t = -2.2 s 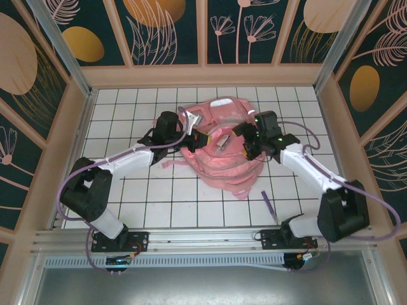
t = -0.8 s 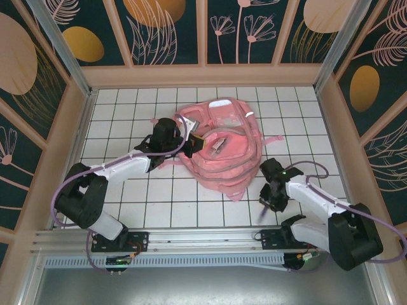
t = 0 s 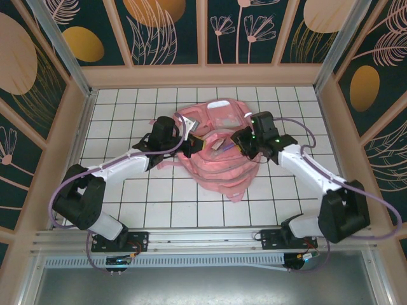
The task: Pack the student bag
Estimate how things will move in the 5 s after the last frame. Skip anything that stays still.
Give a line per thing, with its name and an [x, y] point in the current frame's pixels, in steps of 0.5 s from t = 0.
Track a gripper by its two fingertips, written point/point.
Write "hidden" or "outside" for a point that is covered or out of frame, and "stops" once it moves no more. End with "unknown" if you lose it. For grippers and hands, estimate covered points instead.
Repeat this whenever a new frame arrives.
pink backpack: [217, 146] [216, 147] [213, 146] [211, 144] [211, 144] [210, 144] [198, 146] [183, 148] [190, 180] [189, 186] [187, 183]
purple pen: [226, 149] [224, 138] hidden hidden hidden hidden hidden hidden hidden hidden hidden
robot's left gripper: [205, 142]/[205, 142] [205, 142]/[205, 142] [206, 144]/[206, 144] [203, 144]/[203, 144] [202, 145]/[202, 145] [207, 139]/[212, 145] [205, 128]/[211, 135] [189, 144]/[196, 149] [201, 153]/[205, 163] [184, 145]/[191, 151] [177, 154]/[185, 159]
robot's right gripper: [232, 140]/[236, 145] [233, 144]/[240, 151] [214, 150]/[226, 156] [213, 149]/[221, 153] [217, 152]/[221, 156] [233, 145]/[241, 155] [243, 159]/[252, 169] [222, 141]/[226, 146] [218, 126]/[224, 132] [230, 159]/[237, 165] [216, 150]/[223, 154]

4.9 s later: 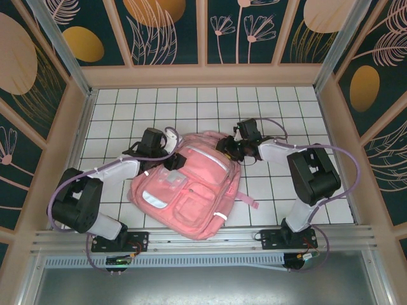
pink backpack: [186, 184] [189, 178] [191, 172] [193, 166] [193, 166] [193, 164] [196, 156] [198, 148] [196, 145] [194, 144] [189, 144]
robot's left gripper: [177, 154]/[185, 159] [191, 131]/[198, 138] [207, 157]/[208, 173] [208, 177]/[208, 177] [208, 174]/[208, 174] [208, 174]/[208, 174] [207, 173]/[207, 173] [187, 150]/[187, 150] [178, 142]/[185, 142] [186, 158]/[193, 154] [179, 167]/[186, 161]
robot's right gripper: [217, 150]/[223, 154] [226, 161]/[234, 166] [238, 168]/[248, 173] [233, 180]/[242, 185] [225, 184]/[233, 185] [220, 178]/[228, 177] [225, 173]/[226, 173] [220, 171]/[220, 171] [207, 175]/[207, 175] [199, 175]/[199, 175] [192, 176]/[192, 176]

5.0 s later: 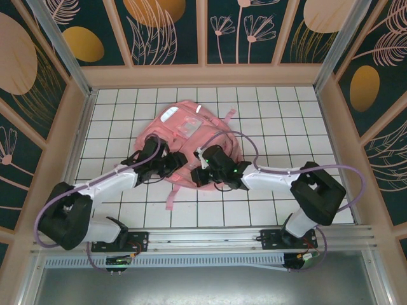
pink backpack: [189, 144] [189, 141] [201, 143] [207, 145] [202, 146] [203, 145] [203, 144] [208, 140] [204, 139] stops
robot's left gripper: [179, 167]/[186, 161] [180, 160]/[180, 160] [180, 152]/[180, 152] [166, 152]/[173, 151] [170, 161]/[178, 157] [170, 155]/[170, 155] [170, 151]/[170, 151] [174, 144]/[174, 144] [155, 131]/[167, 133] [124, 148]/[146, 149] [124, 136]/[146, 137]
robot's right gripper: [192, 176]/[192, 176] [196, 173]/[196, 173] [211, 167]/[211, 167] [195, 169]/[195, 169] [184, 170]/[184, 170] [191, 173]/[191, 173] [223, 169]/[223, 169] [228, 162]/[228, 162] [239, 150]/[260, 152] [280, 148]/[302, 154] [275, 139]/[296, 142]

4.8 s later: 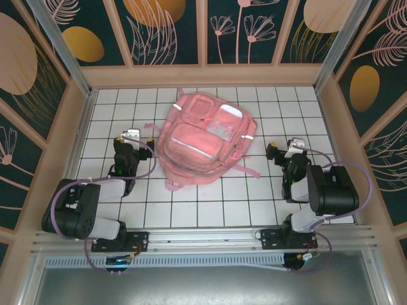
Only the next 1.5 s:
robot's left gripper: [125, 137]/[148, 138] [112, 140]/[135, 139] stops

